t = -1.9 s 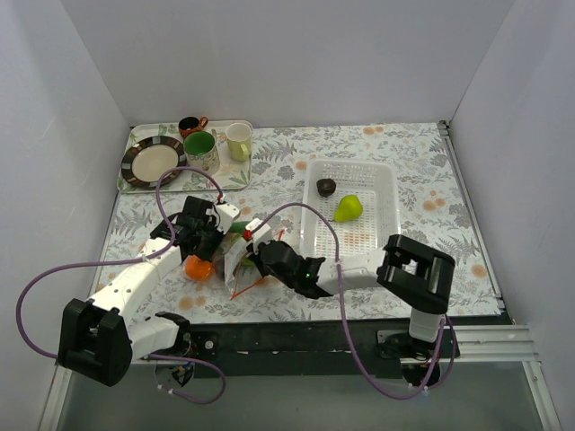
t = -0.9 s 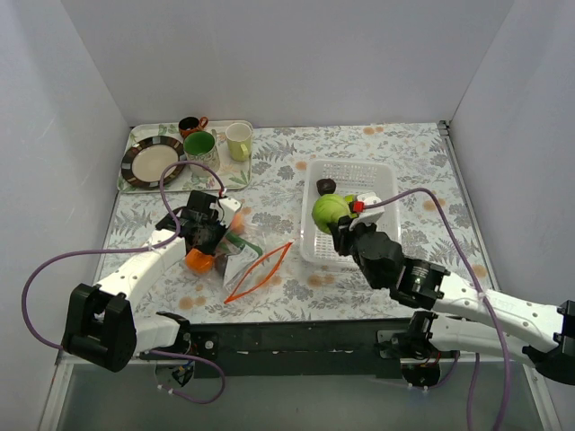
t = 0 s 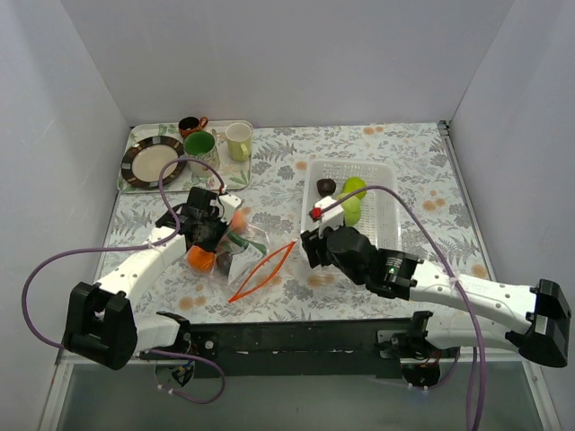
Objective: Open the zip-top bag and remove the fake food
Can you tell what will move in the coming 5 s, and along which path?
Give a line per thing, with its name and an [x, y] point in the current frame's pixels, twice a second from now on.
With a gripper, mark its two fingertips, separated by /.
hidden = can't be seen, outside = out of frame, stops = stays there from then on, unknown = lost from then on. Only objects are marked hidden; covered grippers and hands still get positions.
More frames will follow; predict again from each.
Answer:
green cabbage: [346, 209] [362, 214] [358, 213] [357, 213] [357, 213] [357, 213] [357, 213] [357, 213] [358, 211] stops
slim green cucumber: [246, 243] [248, 243] [246, 243] [242, 242] [239, 242] [237, 242] [246, 248] [269, 255] [299, 247] [329, 240] [345, 236]
dark round plum: [225, 262] [226, 261] [226, 262] [225, 262] [224, 261] [223, 262] [222, 259] [222, 253] [226, 252] [230, 250] [232, 250]
robot's left gripper: [215, 244]/[217, 244] [216, 246]/[218, 247] [215, 247]/[217, 248] [214, 248]/[215, 249] [212, 249]/[213, 250] [210, 251]/[212, 252] [210, 250]/[211, 251] [210, 239]/[212, 240] [212, 228]/[214, 229] [214, 234]/[216, 235] [214, 235]/[216, 236]
robot's right gripper: [303, 243]/[321, 232] [269, 279]/[272, 275] [246, 280]/[252, 272] [246, 260]/[265, 243] [256, 256]/[273, 240] [246, 259]/[261, 244] [252, 260]/[256, 256] [281, 265]/[286, 260] [322, 277]/[327, 273] [351, 239]/[359, 237] [335, 236]/[361, 228]

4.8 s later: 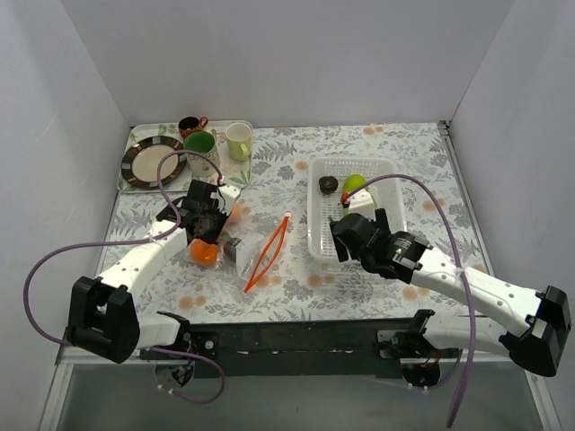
clear zip-top bag with orange zipper: [240, 246] [240, 246] [240, 246] [238, 246] [234, 246] [231, 248] [231, 247] [235, 236] [241, 254] [243, 260] [236, 263]
dark round plum: [232, 250] [232, 250] [232, 250] [232, 250] [232, 251] hidden [249, 255] [284, 243] [338, 224] [329, 219] [333, 200]
pink peach: hidden hidden hidden hidden hidden hidden hidden [217, 221] [224, 235] stops
yellow-orange peach: [231, 214] [231, 214] [231, 214] [232, 214] [235, 215] [235, 216] [233, 216] [231, 210] [240, 219] stops
robot's left gripper: [214, 235]/[216, 236] [214, 236]/[216, 237] [215, 237]/[217, 237] [214, 239]/[216, 239] [218, 239]/[220, 240] [225, 252]/[227, 253] [215, 244]/[217, 245] [214, 217]/[216, 218] [212, 239]/[228, 249] [203, 217]/[229, 235] [191, 237]/[208, 245]
robot's right gripper: [344, 244]/[373, 235] [305, 237]/[309, 235] [273, 258]/[273, 258] [257, 259]/[260, 256] [234, 269]/[247, 250] [227, 259]/[241, 240] [242, 262]/[255, 246] [272, 244]/[288, 228] [332, 217]/[358, 211] [331, 219]/[361, 212] [335, 222]/[365, 215]

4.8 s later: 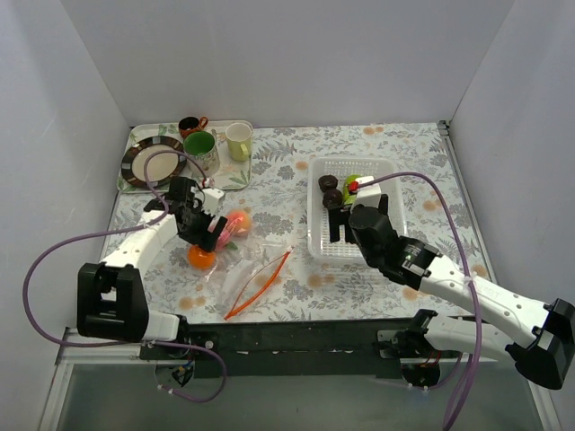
clear zip-top bag with orange zipper: [236, 264] [236, 261] [238, 246] [239, 253] [235, 257] [233, 255] [231, 262] [228, 265] [225, 264] [222, 264] [221, 264]
orange fruit: [201, 256] [203, 256] [202, 242] [217, 259] [229, 267] [227, 256] [231, 261] [228, 262] stops
pink peach: [221, 233] [221, 233] [218, 216] [227, 233] [240, 246] [245, 239] [238, 240] stops
yellow-orange peach: [238, 223] [240, 223] [233, 201] [231, 214] [229, 225] [226, 225] [217, 238] hidden hidden hidden hidden
robot's left gripper: [191, 235]/[214, 248] [210, 240]/[212, 240] [208, 220]/[210, 221] [203, 232]/[205, 232] [211, 234]/[212, 235] [203, 231]/[205, 232] [196, 248]/[198, 249] [197, 253]/[199, 254] [199, 252]/[200, 253] [204, 252]/[206, 253] [213, 263]/[215, 264]
robot's right gripper: [333, 219]/[364, 212] [333, 229]/[363, 222] [314, 241]/[341, 228] [305, 250]/[331, 235] [301, 256]/[326, 240] [289, 266]/[312, 248] [261, 282]/[280, 261] [244, 278]/[262, 255] [237, 283]/[253, 259] [226, 281]/[241, 257] [221, 280]/[237, 256]

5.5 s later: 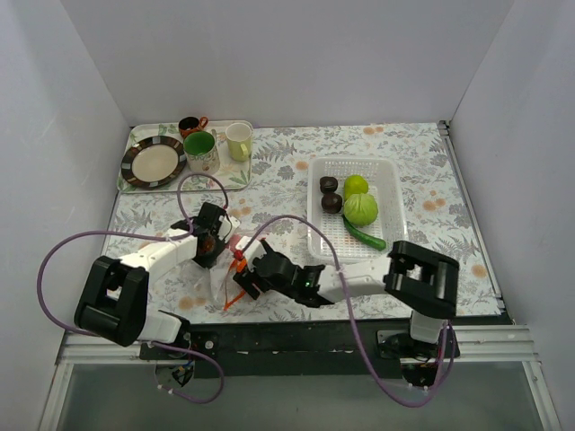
clear zip-top bag with orange zipper: [225, 263] [229, 261] [234, 261] [231, 264] [228, 264] [231, 262] [232, 262] [232, 262] [229, 262] [226, 267] [220, 274]
orange fruit: [243, 267] [295, 242] [324, 232] [335, 232] stops
pink peach: [239, 244] [240, 242] [244, 240] [242, 243] [241, 243] [248, 242] [248, 242] [247, 242] [246, 242] [244, 249] [243, 258]
yellow-orange peach: [210, 243] [214, 239] [218, 236] [213, 240] [213, 240] [224, 226] [223, 225] [223, 225] [221, 225] [221, 237] [217, 253]
robot's left gripper: [202, 262]/[203, 263] [203, 253]/[205, 254] [207, 250]/[208, 251] [205, 254]/[207, 255] [204, 254]/[206, 255] [202, 230]/[229, 245] [203, 210]/[231, 219] [205, 204]/[221, 208] [218, 212]/[219, 212] [220, 215]/[222, 215] [216, 237]/[217, 237]
robot's right gripper: [241, 280]/[256, 260] [288, 250]/[310, 234] [325, 212]/[356, 204] [273, 248]/[280, 243] [256, 264]/[260, 259] [250, 272]/[253, 267] [249, 267]/[253, 262] [251, 267]/[256, 262] [252, 268]/[256, 262] [253, 273]/[267, 258] [249, 275]/[264, 258]

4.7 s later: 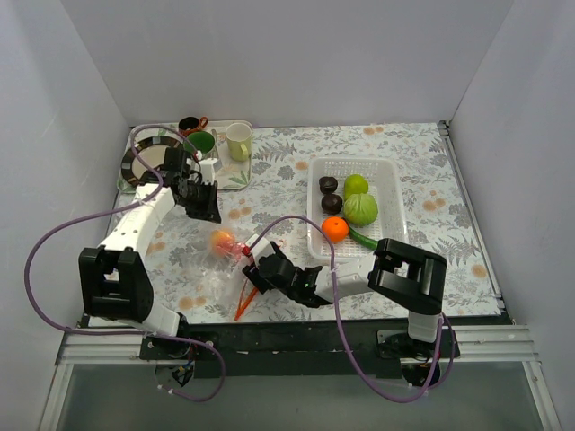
clear zip-top bag with orange zipper: [225, 269] [218, 277] [214, 276] [214, 274] [217, 268] [222, 273] [222, 273] [223, 262] stops
pink peach: [243, 252] [242, 261] [237, 265] [238, 265] [251, 267] [320, 214] hidden [327, 210] [331, 215] stops
yellow-orange peach: [221, 242] [213, 259] [208, 260] [205, 262] [201, 261] [203, 262] [204, 263] [207, 248] [207, 248] [212, 249] [214, 252]
robot's left gripper: [220, 221]/[221, 221] [213, 244]/[215, 245] [220, 245]/[222, 245] [224, 247]/[226, 247] [212, 241]/[214, 241] [213, 236]/[214, 236] [214, 233]/[216, 234] [201, 216]/[220, 220] [183, 225]/[200, 228] [193, 237]/[198, 237] [199, 247]/[201, 247]
robot's right gripper: [253, 274]/[268, 259] [243, 275]/[258, 258] [231, 276]/[246, 257] [229, 273]/[242, 256] [247, 279]/[260, 261] [317, 221]/[339, 214] [324, 218]/[354, 210] [282, 261]/[294, 250] [264, 280]/[272, 271] [255, 296]/[270, 277] [239, 291]/[255, 271]

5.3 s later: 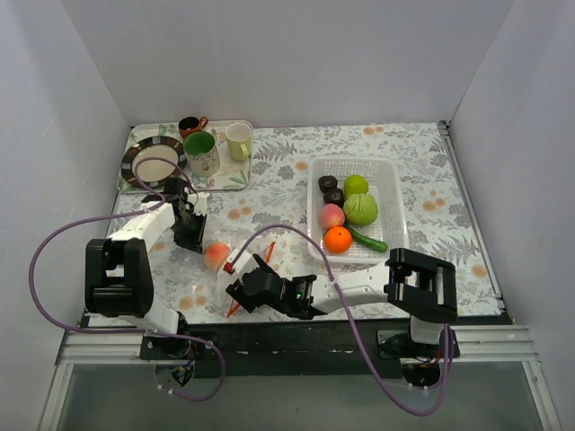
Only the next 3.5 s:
clear zip-top bag with orange zipper: [219, 269] [219, 269] [217, 270] [217, 267] [226, 256] [248, 237] [252, 240] [252, 242]
yellow-orange peach: [217, 256] [218, 256] [225, 266] [232, 265] [270, 247] [348, 201] hidden [376, 235]
robot's left gripper: [199, 251]/[202, 251] [201, 252]/[203, 252] [217, 265]/[219, 265] [217, 268]/[219, 268] [209, 246]/[210, 247] [225, 209]/[227, 210] [209, 209]/[238, 218] [213, 197]/[242, 206]
robot's right gripper: [238, 293]/[252, 274] [237, 288]/[252, 269] [218, 276]/[236, 253] [231, 279]/[247, 261] [249, 265]/[266, 245] [343, 210]/[369, 205] [350, 220]/[382, 215] [363, 221]/[396, 218]

